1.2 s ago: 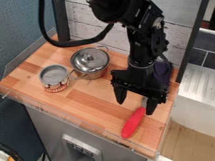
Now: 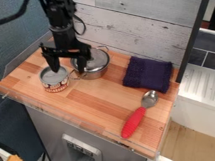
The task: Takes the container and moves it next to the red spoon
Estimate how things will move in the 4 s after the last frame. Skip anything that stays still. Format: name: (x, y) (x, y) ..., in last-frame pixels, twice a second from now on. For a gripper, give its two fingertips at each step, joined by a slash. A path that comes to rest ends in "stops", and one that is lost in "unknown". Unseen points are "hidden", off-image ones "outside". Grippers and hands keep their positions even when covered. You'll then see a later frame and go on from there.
mushroom can: (54, 78) (54, 78) (53, 79) (53, 81) (53, 81) (61, 91) (80, 101) (99, 111) (110, 117)
steel pot with lid: (90, 63) (90, 63) (90, 63) (90, 63) (90, 63) (93, 63) (95, 63) (96, 63) (97, 63)
black robot gripper: (56, 72)/(81, 74) (46, 69)/(70, 69) (42, 67)/(65, 68) (39, 67)/(62, 67) (40, 70)/(62, 70) (50, 83)/(75, 83) (74, 85)/(99, 85) (98, 86)/(124, 88) (112, 87)/(139, 89)

